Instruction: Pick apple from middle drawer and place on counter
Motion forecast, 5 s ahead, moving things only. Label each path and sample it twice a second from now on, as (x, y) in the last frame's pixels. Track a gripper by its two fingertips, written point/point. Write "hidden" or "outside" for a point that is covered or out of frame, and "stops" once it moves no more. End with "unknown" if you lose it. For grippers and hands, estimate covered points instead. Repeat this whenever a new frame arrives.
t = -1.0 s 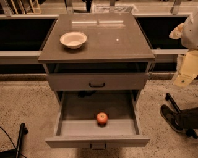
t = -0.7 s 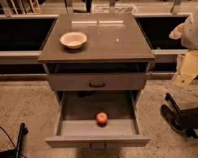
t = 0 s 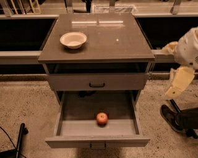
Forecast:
robot gripper: (161, 51)/(163, 98) (147, 80)/(143, 120) (136, 101)/(128, 136) (131, 98)/(123, 133) (121, 101)/(114, 133) (114, 107)/(108, 136) (113, 106)/(106, 135) (110, 106)/(104, 132) (107, 108)/(101, 128) (105, 109)/(100, 127) (102, 111)/(98, 124)

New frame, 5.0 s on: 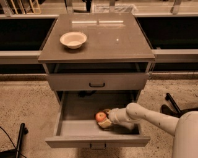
red apple: (101, 118) (100, 115) (103, 109) (110, 90) (118, 74) (116, 61) (115, 48) (112, 39) (109, 39) (108, 40) (108, 40)
robot gripper: (102, 111)/(98, 124) (101, 107)/(99, 122) (101, 101)/(101, 118) (108, 81)/(109, 100) (116, 66)/(117, 83) (115, 54)/(113, 69) (113, 43)/(110, 54) (111, 36)/(106, 45) (108, 36)/(103, 44) (107, 36)/(102, 45) (114, 30)/(104, 44)

